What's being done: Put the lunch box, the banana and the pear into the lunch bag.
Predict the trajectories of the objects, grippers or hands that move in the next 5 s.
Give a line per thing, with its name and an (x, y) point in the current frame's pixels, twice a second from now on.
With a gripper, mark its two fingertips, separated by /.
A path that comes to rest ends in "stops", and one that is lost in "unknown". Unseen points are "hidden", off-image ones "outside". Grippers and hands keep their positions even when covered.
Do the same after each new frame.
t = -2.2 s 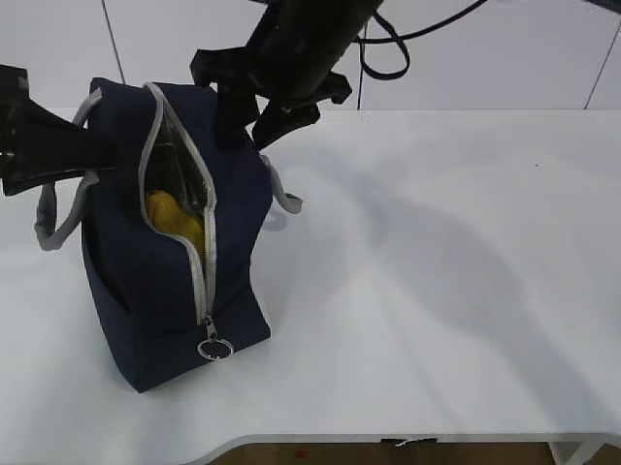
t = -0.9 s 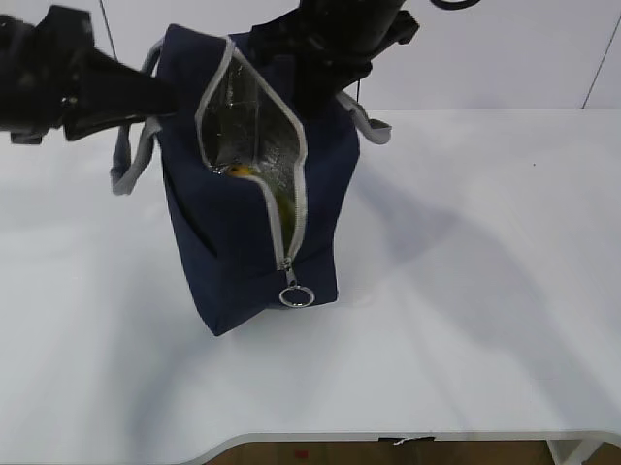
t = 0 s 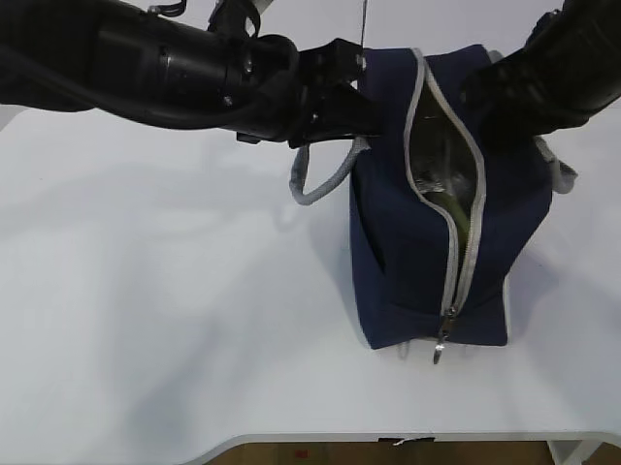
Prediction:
navy lunch bag: (445, 197) (427, 195) (417, 194) stops
yellow banana: (449, 213) (429, 206) (420, 203) (422, 202) (426, 204) stops
robot's left gripper: (375, 115)/(375, 115) (367, 124)/(367, 123) (356, 115)/(356, 114) (357, 119)/(358, 119) stops
robot's right gripper: (487, 137)/(488, 137) (472, 126)/(473, 126) (461, 141)/(461, 141) (447, 139)/(467, 138) (427, 143)/(474, 141) (422, 120)/(480, 118) (470, 79)/(531, 69) (535, 157)/(591, 133) (550, 336)/(584, 269) (520, 431)/(544, 344) (504, 360)/(536, 281)

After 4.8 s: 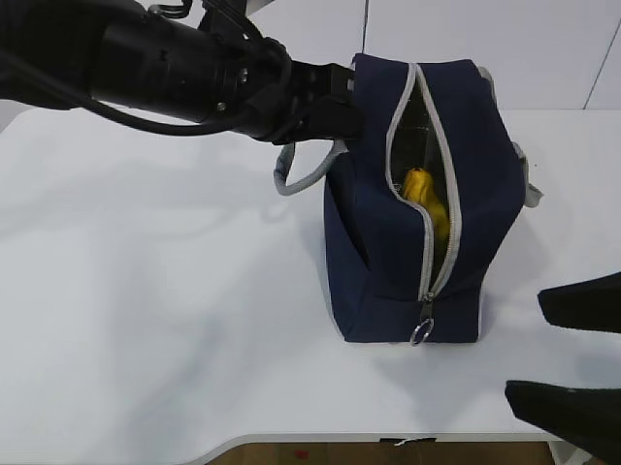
robot's right gripper: (512, 406)/(537, 318) (469, 356)/(497, 281) (426, 385)/(448, 320) (414, 369)/(439, 314) (410, 386)/(434, 332) (392, 377)/(415, 325) (388, 368)/(411, 315) (387, 366)/(409, 314) (383, 359)/(403, 313) (392, 342)/(398, 328) (394, 336)/(395, 335)

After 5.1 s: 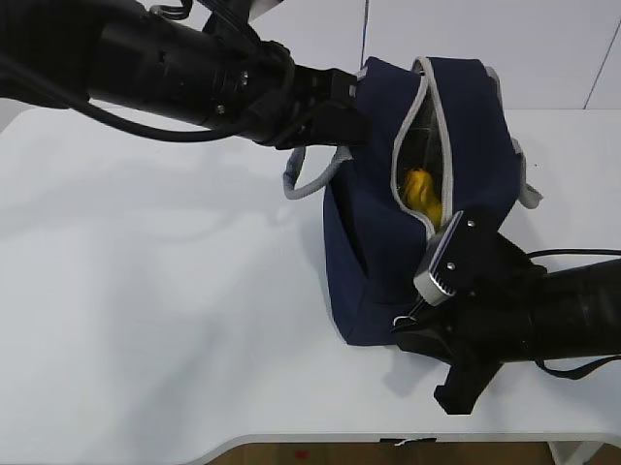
robot's left gripper: (362, 129)/(362, 129) (353, 143)/(393, 136) (342, 151)/(387, 154) (315, 112)/(362, 117) (297, 203)/(343, 202) (327, 236)/(372, 231) (342, 243)/(379, 240) (365, 246)/(365, 246) (368, 246)/(368, 246) (365, 240)/(394, 234) (380, 230)/(380, 230)
robot's right gripper: (394, 336)/(395, 335) (395, 336)/(395, 335) (394, 335)/(395, 335) (394, 335)/(394, 335) (394, 335)/(394, 335) (394, 335)/(394, 335) (394, 335)/(394, 335) (394, 335)/(394, 335) (400, 322)/(400, 321) stops

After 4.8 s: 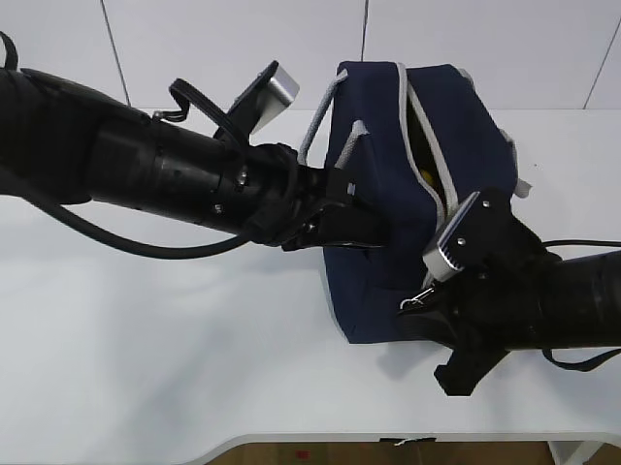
robot's left gripper: (374, 230)/(388, 227) (379, 230)/(379, 230) (379, 230)/(379, 230) (379, 230)/(379, 230) (379, 230)/(379, 230) (379, 230)/(379, 230) (379, 230)/(379, 230) (379, 232)/(379, 232) (376, 237)/(376, 237) stops
robot's right gripper: (401, 321)/(401, 320) (401, 321)/(401, 321) (415, 336)/(415, 336) (423, 352)/(423, 352) (440, 362)/(440, 361) (436, 330)/(436, 329) (459, 296)/(460, 295) (467, 227)/(467, 227) (456, 180)/(456, 180) (438, 150)/(438, 150) (432, 136)/(433, 136)

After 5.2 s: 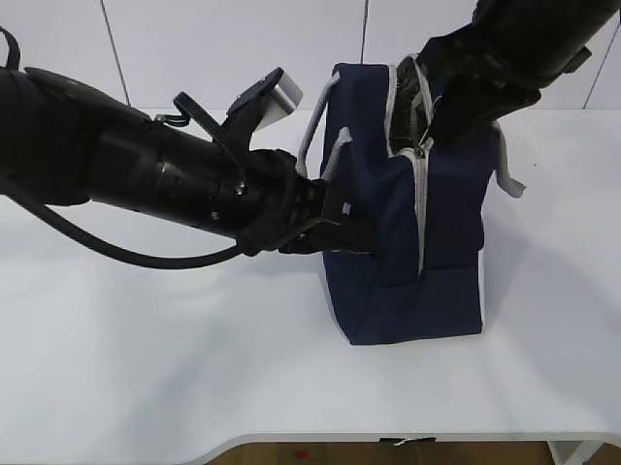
navy lunch bag: (408, 201) (407, 202) (407, 201) (407, 201) (408, 201) (413, 204) (412, 208) (399, 211) (373, 213) (375, 227) (347, 255)
robot's left gripper: (371, 239)/(371, 239) (369, 238)/(369, 238) (369, 236)/(369, 236) (370, 238)/(370, 238) (375, 245)/(375, 245) (378, 255)/(378, 255) (377, 261)/(377, 261) (340, 255)/(340, 255) (277, 219)/(277, 219) (257, 182)/(257, 182) (244, 168)/(244, 168)
robot's right gripper: (442, 136)/(442, 135) (439, 92)/(440, 92) (448, 60)/(449, 60) (424, 37)/(424, 37) (411, 30)/(412, 30) (405, 50)/(405, 50) (397, 74)/(397, 74) (409, 91)/(409, 91) (442, 93)/(443, 93) (457, 164)/(457, 164) (424, 200)/(424, 200)

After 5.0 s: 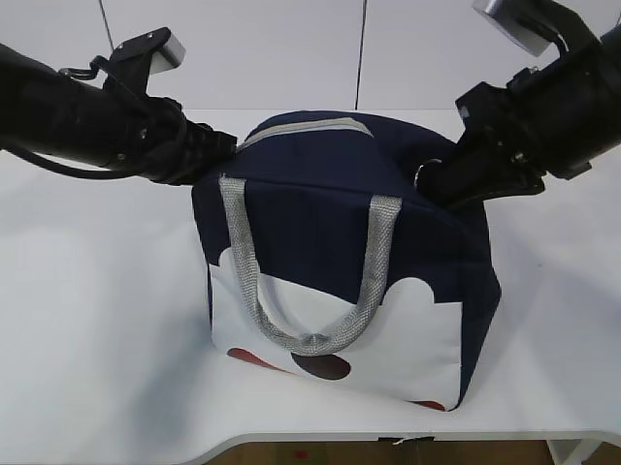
navy lunch bag: (347, 255) (353, 260) (355, 261) (360, 262) (362, 263) (365, 263) (358, 259) (331, 241) (343, 246) stops
robot's left gripper: (244, 168)/(244, 168) (241, 168)/(241, 168) (236, 171)/(236, 171) (236, 172)/(236, 172) (235, 173)/(235, 173) (236, 175)/(236, 175) (238, 177)/(238, 177) (204, 168)/(204, 168) (213, 176)/(213, 176) (233, 102)/(243, 123) (339, 176)/(334, 221)
robot's right gripper: (424, 200)/(424, 200) (449, 196)/(449, 196) (499, 195)/(499, 195) (560, 240)/(561, 240) (575, 244)/(575, 243) (554, 287)/(555, 287) (507, 285)/(508, 285) (452, 201)/(453, 201) (487, 218)/(488, 218) (496, 229)/(496, 229) (497, 228)/(498, 228)

